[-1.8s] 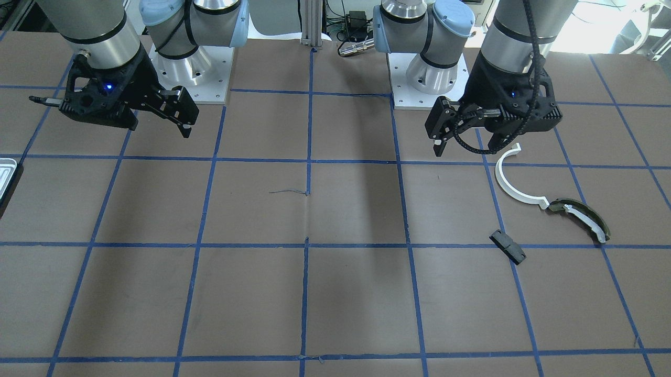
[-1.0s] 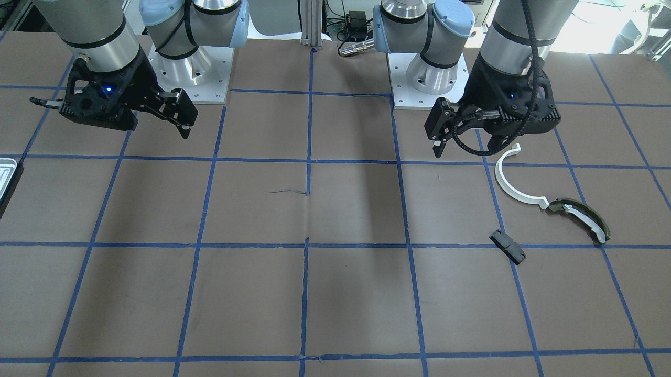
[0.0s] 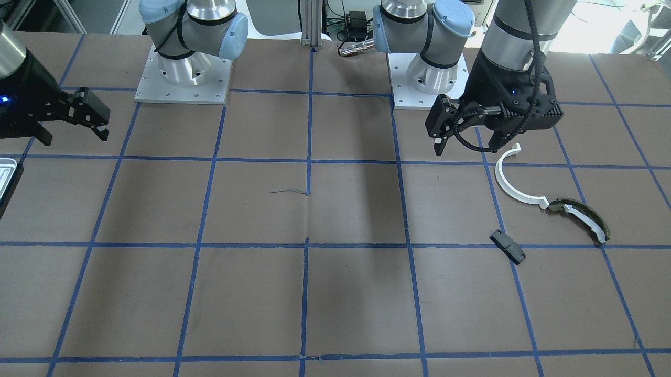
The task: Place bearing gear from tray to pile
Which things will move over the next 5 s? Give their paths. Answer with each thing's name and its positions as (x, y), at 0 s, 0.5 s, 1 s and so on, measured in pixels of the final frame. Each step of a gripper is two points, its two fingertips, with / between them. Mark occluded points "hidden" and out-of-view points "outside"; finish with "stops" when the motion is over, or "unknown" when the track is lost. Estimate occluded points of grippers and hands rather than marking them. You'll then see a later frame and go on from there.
robot's right gripper: (106, 137)/(54, 141) (51, 139)/outside outside outside outside outside outside outside outside outside (8, 218)/(2, 228)

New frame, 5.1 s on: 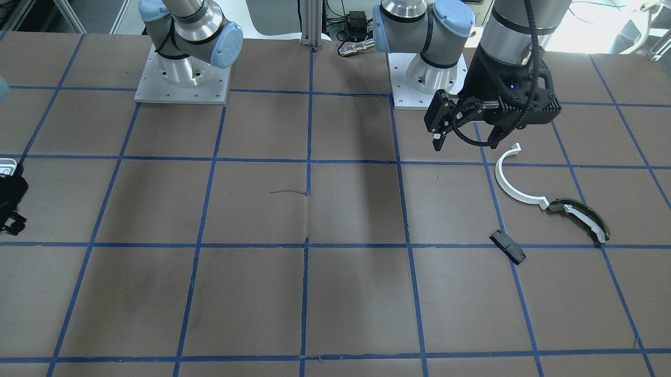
robot's left gripper: (488, 147)/(438, 148) (485, 148)/(435, 149) (484, 149)/(434, 151) (485, 151)/(435, 153) (482, 151)/(433, 153) (468, 154)/(422, 154) (443, 165)/(404, 164) (411, 186)/(376, 186) (372, 199)/(337, 201) (357, 207)/(322, 209) (349, 215)/(314, 217)
robot's right gripper: (21, 221)/(15, 231) (146, 234)/(137, 243) (245, 217)/(237, 224) (301, 205)/(292, 209) (321, 204)/(312, 207) (331, 211)/(316, 216) (287, 227)/(246, 233) (165, 238)/(123, 230) (56, 229)/(17, 215) outside outside

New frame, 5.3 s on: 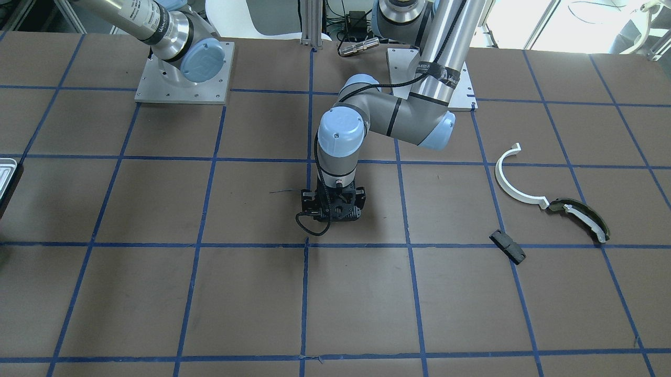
robot's left gripper: (348, 215)/(314, 217) (335, 219)/(326, 219) (349, 218)/(339, 218) (428, 223)/(418, 223) (509, 221)/(500, 220) (527, 217)/(517, 216) (542, 217)/(508, 213) (518, 215)/(478, 212) (471, 192)/(423, 192) (459, 160)/(408, 159) (466, 143)/(417, 142)
robot's right gripper: outside outside outside outside outside (44, 230)/(34, 226) (149, 229)/(140, 225) (249, 216)/(240, 212) (304, 208)/(296, 205) (321, 210)/(313, 207) (315, 225)/(285, 213)

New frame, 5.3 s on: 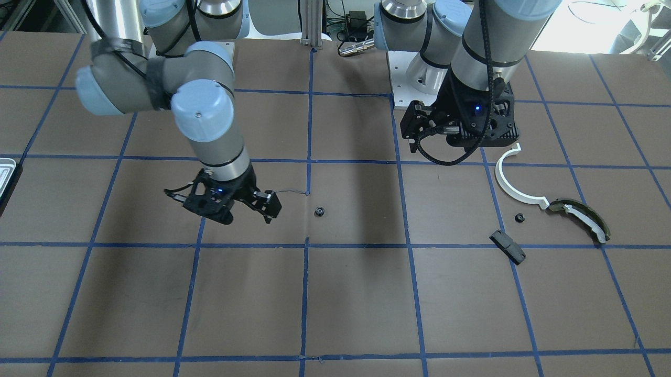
robot's left gripper: (462, 149)/(414, 150) (396, 190)/(354, 192) (345, 207)/(309, 210) (333, 208)/(299, 209) (323, 212)/(307, 213) (324, 213)/(314, 213) (346, 201)/(335, 201) (449, 214)/(438, 214) (528, 226)/(518, 225) (549, 225)/(540, 224) (546, 221)/(537, 219)
robot's right gripper: (268, 218)/(233, 206) (184, 176)/(143, 166) (148, 149)/(101, 136) (150, 140)/(102, 128) (169, 130)/(120, 120) (176, 129)/(126, 120) (176, 128)/(126, 120) (180, 127)/(130, 119) stops

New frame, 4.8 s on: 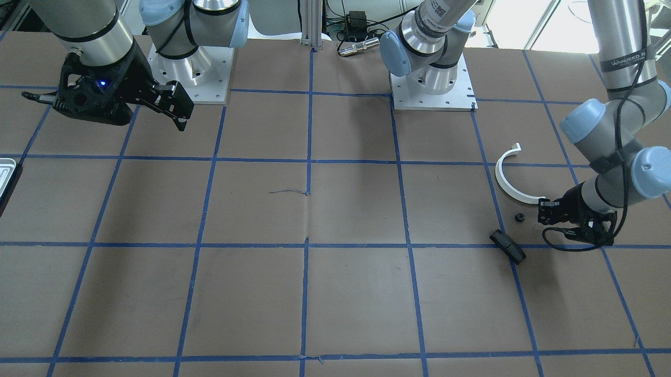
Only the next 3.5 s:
robot's left gripper: (548, 221)/(539, 220) (542, 219)/(534, 218) (551, 219)/(527, 214) (546, 207)/(507, 204) (494, 178)/(448, 180) (465, 154)/(415, 155) (462, 152)/(412, 153) (459, 151)/(410, 152)

